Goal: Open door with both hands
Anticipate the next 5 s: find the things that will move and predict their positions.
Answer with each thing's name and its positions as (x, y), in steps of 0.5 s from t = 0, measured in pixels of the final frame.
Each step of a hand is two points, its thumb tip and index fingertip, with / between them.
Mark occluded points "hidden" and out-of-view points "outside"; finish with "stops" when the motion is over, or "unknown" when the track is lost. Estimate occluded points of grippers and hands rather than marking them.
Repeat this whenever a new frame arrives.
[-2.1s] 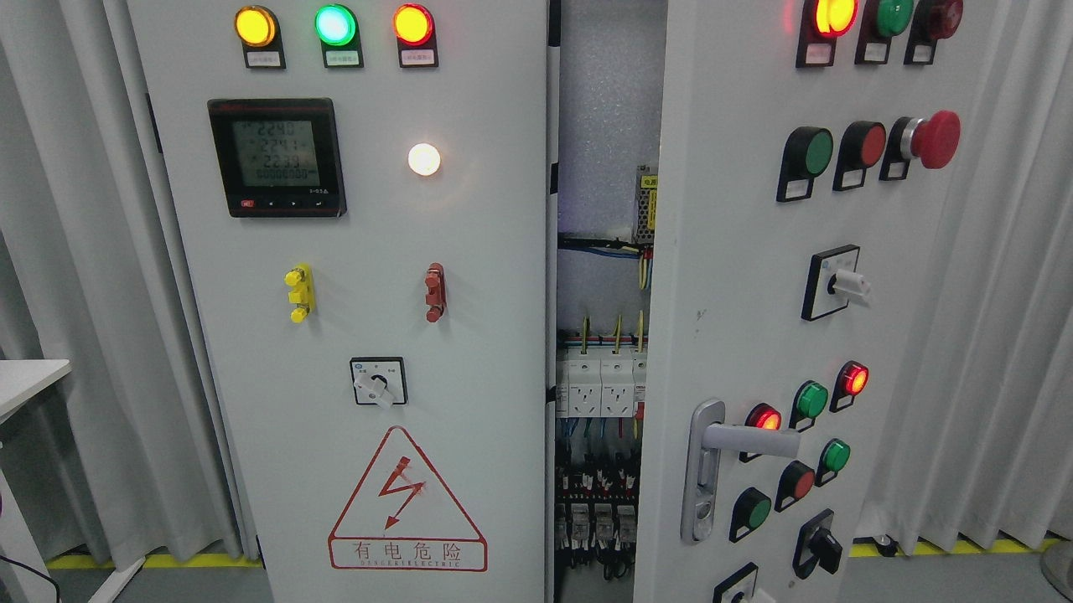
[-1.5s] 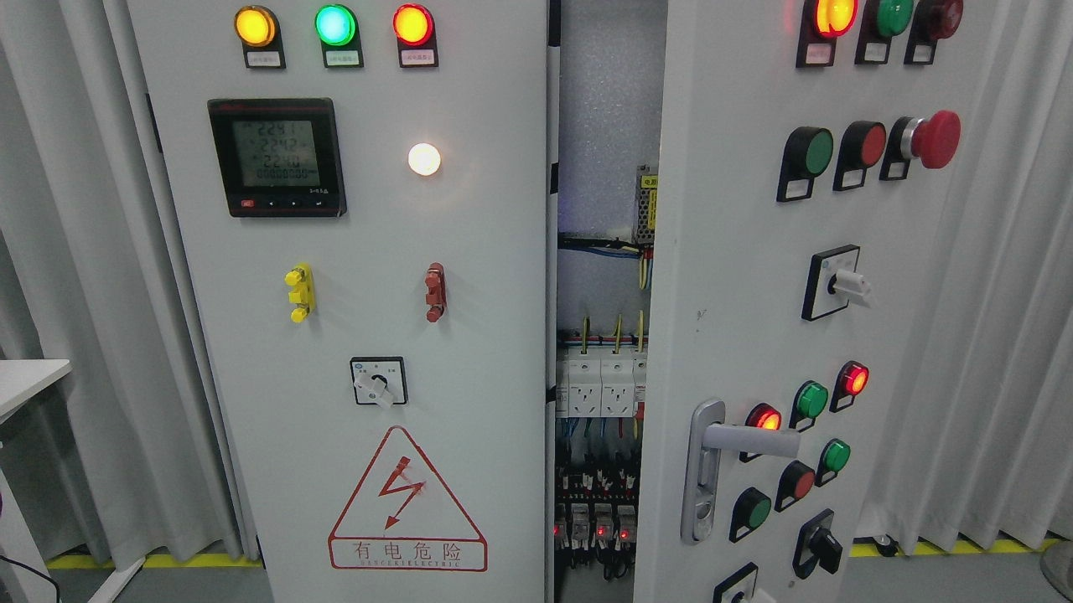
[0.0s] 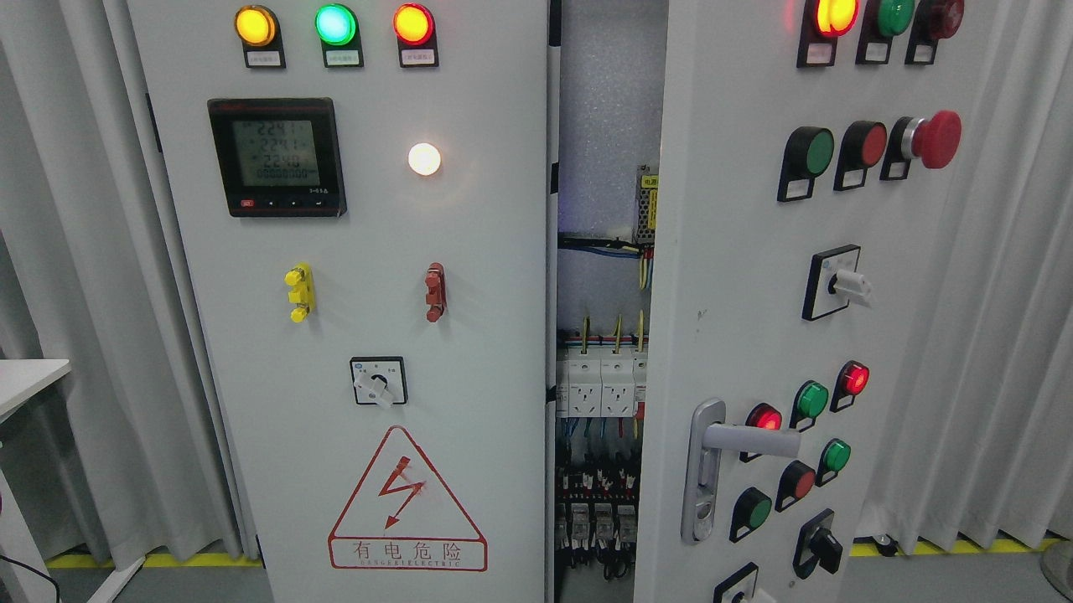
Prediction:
grey cabinet door with handle and push buttons: (795, 288) (795, 288) (795, 288) (795, 288) (795, 288) (795, 288) (795, 288) (795, 288) (795, 288) (813, 288) (856, 292)
left robot hand: outside outside (288, 546)/(414, 544) (325, 419)/(451, 429) (368, 315)/(494, 333) (420, 248)/(549, 269) (484, 213)/(612, 240) (548, 191)/(674, 224) (597, 192)/(721, 230) (650, 174)/(773, 221) (716, 177)/(841, 230)

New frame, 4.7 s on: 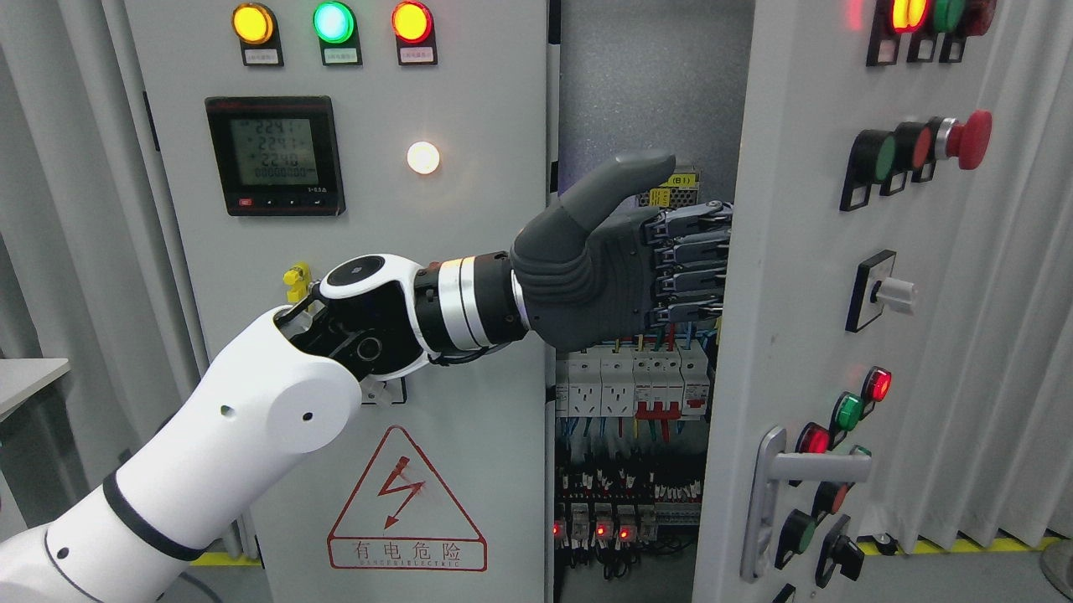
grey cabinet door with handle and push buttons: (827, 288) (877, 295) (938, 309) (970, 318) (978, 322) (981, 324) stops
left robot hand: (672, 161)/(796, 213) (746, 188)/(872, 243) (863, 203)/(991, 269) (965, 217)/(1056, 289) (1030, 224)/(1071, 298) (1051, 222)/(1071, 297) (1066, 225)/(1071, 301) (1069, 235)/(1071, 312) (1071, 246)/(1071, 323) (943, 313)/(994, 371) (770, 404)/(864, 438)

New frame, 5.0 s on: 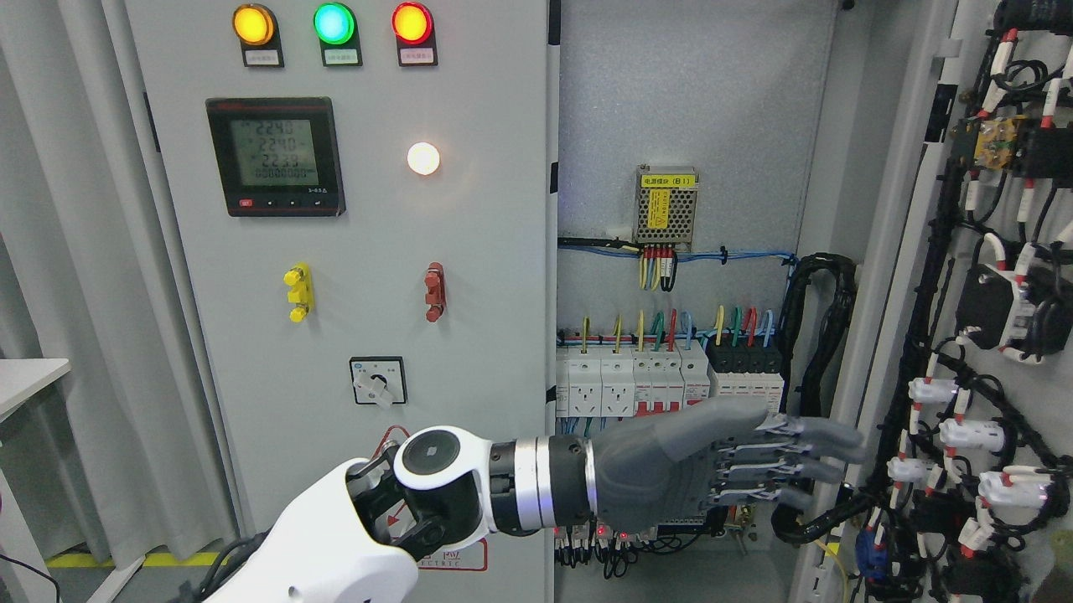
right robot hand: outside outside outside outside outside outside outside outside (708, 601)/(646, 551) (714, 555)/(649, 477) (709, 489)/(648, 406)

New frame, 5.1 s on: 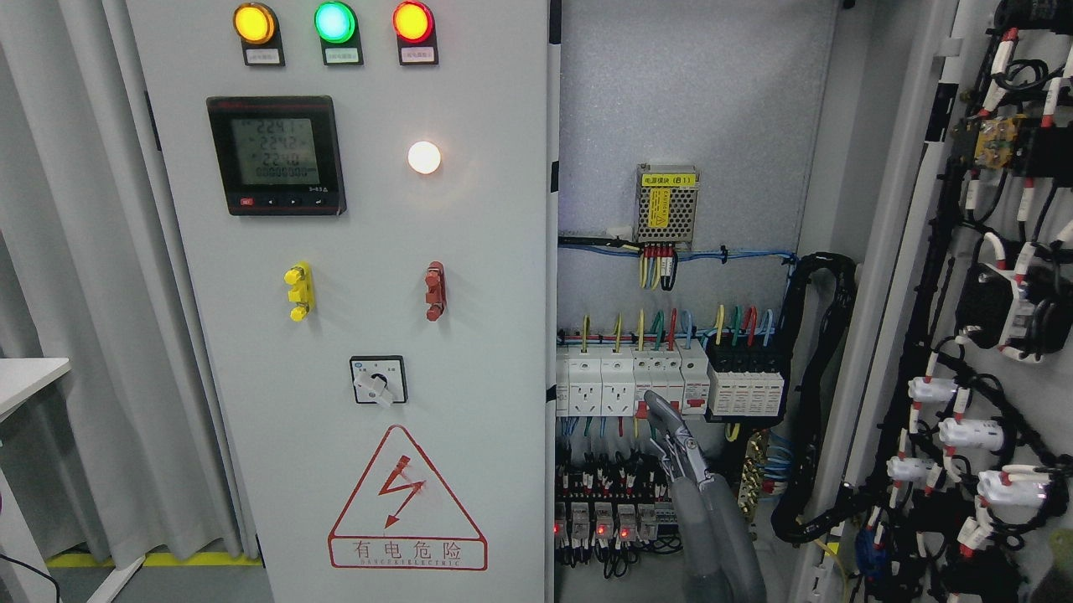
right robot hand: (708, 476)/(647, 394) (691, 442)/(637, 369) (674, 409)/(627, 345) (651, 378)/(608, 323) (632, 349)/(593, 302) (622, 319)/(588, 279) (614, 304)/(580, 271) (596, 300)/(556, 270) (588, 298)/(545, 270) (588, 296)/(541, 271) (596, 295)/(536, 276)

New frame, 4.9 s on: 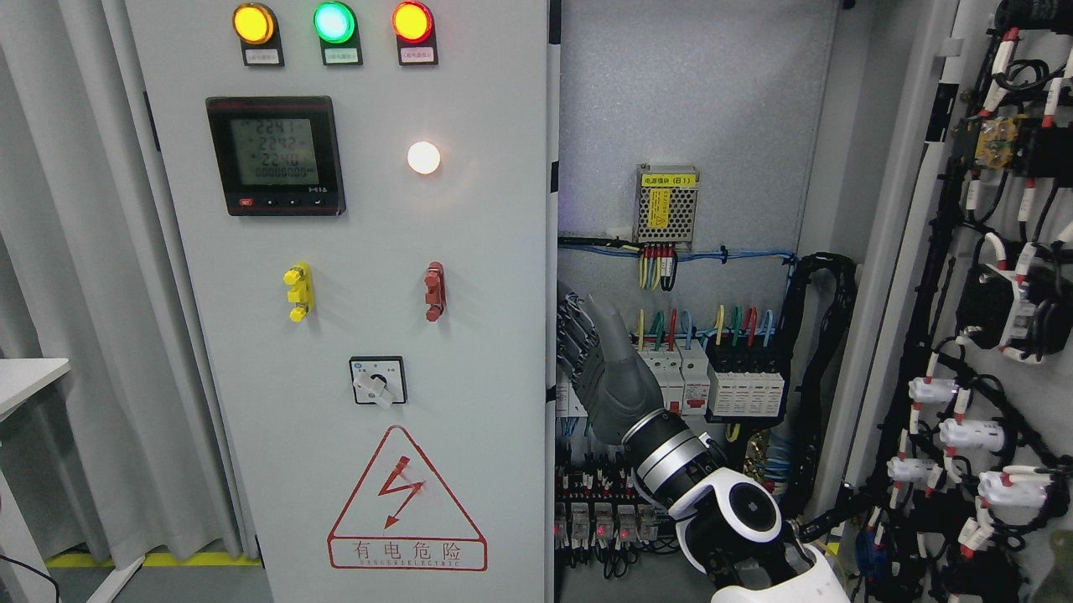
grey cabinet door with meter and warning sign: (369, 285) (369, 285) (369, 285) (369, 285) (369, 285) (368, 285) (366, 285) (364, 285) (322, 284) (276, 285) (209, 295)
right robot hand: (595, 296)/(536, 278) (602, 290)/(536, 270) (605, 288)/(535, 270) (612, 287)/(536, 270) (618, 285)/(538, 270) (620, 285)/(538, 270) (620, 286)/(537, 272) (620, 286)/(536, 273) (621, 295)/(536, 279) (614, 306)/(528, 290) (572, 332)/(483, 316)

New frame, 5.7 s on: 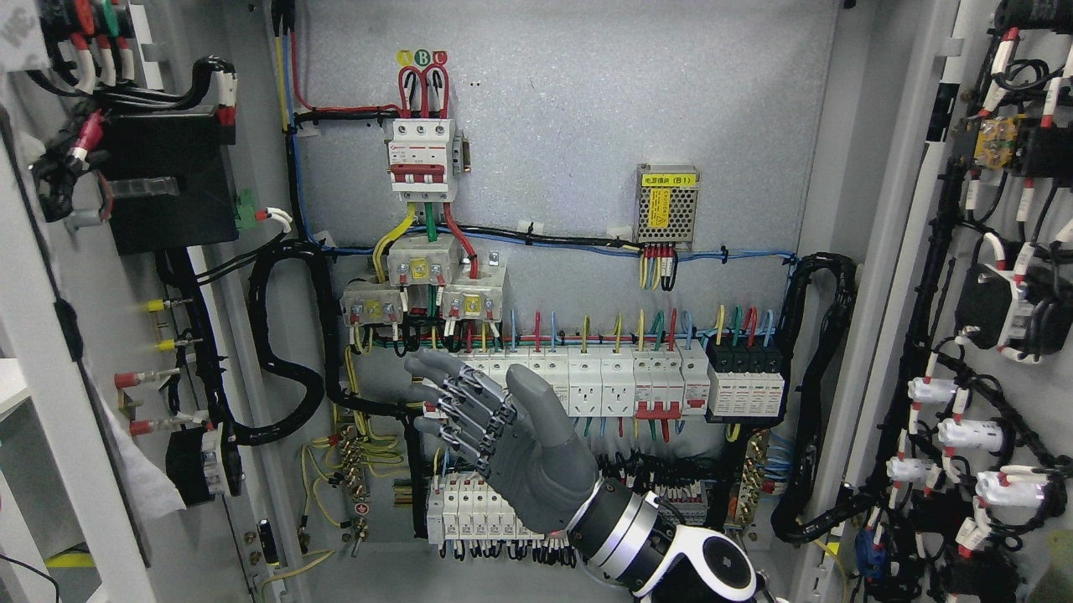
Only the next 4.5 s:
right robot hand: (513, 368)/(419, 353) (442, 459)/(340, 443) (377, 529)/(266, 517) (328, 561)/(209, 552) (296, 557)/(177, 554) (269, 555)/(152, 558) (243, 557)/(127, 564) (216, 561)/(103, 573) (191, 580)/(82, 594) (176, 595)/(70, 601)

